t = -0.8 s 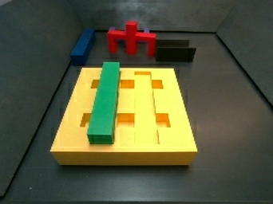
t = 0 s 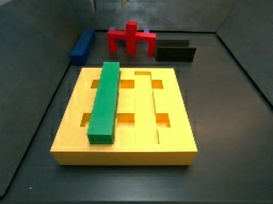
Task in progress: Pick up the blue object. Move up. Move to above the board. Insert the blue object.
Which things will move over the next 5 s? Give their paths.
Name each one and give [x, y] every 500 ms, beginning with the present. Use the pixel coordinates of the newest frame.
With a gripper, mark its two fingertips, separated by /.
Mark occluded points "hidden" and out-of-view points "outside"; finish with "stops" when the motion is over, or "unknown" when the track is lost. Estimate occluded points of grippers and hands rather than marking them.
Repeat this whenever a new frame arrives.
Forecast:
robot gripper: [94, 12]/[123, 12] [77, 22]/[105, 22] [70, 30]/[97, 31] [71, 36]/[98, 37] [73, 40]/[99, 41] [74, 42]/[100, 43] [76, 44]/[102, 45] [76, 45]/[101, 46] [81, 45]/[95, 46] stops

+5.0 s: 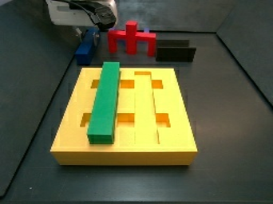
long blue block: [87, 45] [83, 26] [79, 6] hidden hidden hidden hidden [133, 8] [145, 39] [154, 72] [152, 89]
robot gripper: [82, 44]/[96, 45] outside outside outside outside outside outside outside [129, 44]/[162, 43] [138, 70]/[166, 70] [138, 85]/[163, 85]

